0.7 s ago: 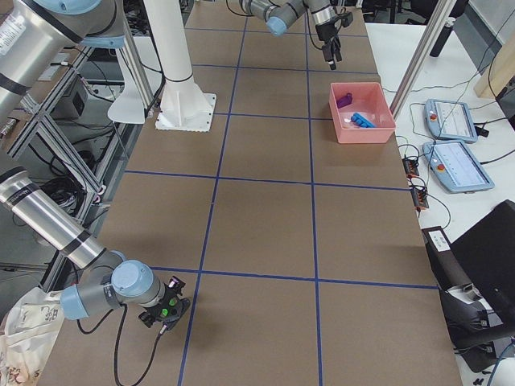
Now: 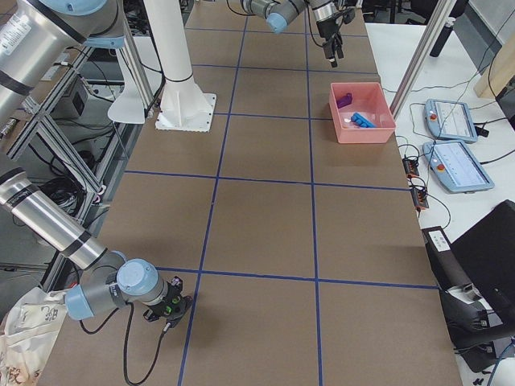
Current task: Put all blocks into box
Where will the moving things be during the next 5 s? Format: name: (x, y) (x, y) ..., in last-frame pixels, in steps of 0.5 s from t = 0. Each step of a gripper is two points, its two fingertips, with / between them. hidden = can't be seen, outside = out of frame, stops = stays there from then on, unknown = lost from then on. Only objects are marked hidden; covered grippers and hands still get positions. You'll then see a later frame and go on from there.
green block: (172, 306) (180, 296) (188, 286) (226, 264) (288, 237) (333, 188) (347, 143) (358, 108) (356, 102) (349, 109) (344, 112)
robot's left gripper: (341, 59)/(335, 67) (341, 58)/(336, 66) (337, 60)/(332, 69) (324, 59)/(316, 68) (320, 46)/(311, 55) (314, 28)/(307, 37) (311, 13)/(306, 21) outside/(305, 7) outside/(302, 5) outside/(298, 6) outside/(295, 5)
robot's right gripper: (177, 298)/(166, 312) (176, 298)/(169, 307) (191, 282)/(186, 291) (228, 263)/(225, 273) (293, 235)/(290, 245) (346, 181)/(345, 189) (366, 132)/(366, 139) (365, 104)/(364, 109) (364, 98)/(362, 103) (357, 95)/(355, 101) (358, 82)/(354, 95)

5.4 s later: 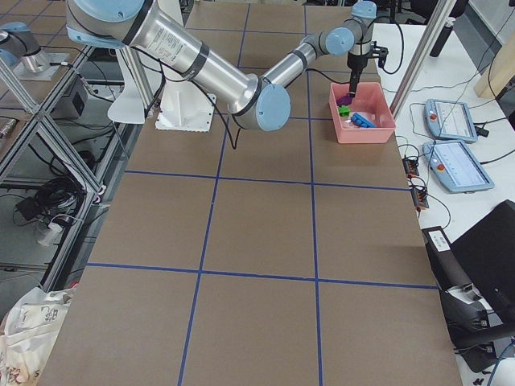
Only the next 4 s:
robot's left gripper: outside/(294, 1) outside outside stops
robot's right gripper: (355, 85)/(352, 98) (351, 117)/(352, 134) (338, 170)/(343, 191) (300, 229)/(305, 256) (259, 269)/(261, 299) (275, 239)/(276, 269) (283, 220)/(284, 246) (279, 230)/(281, 255) (272, 239)/(275, 264)

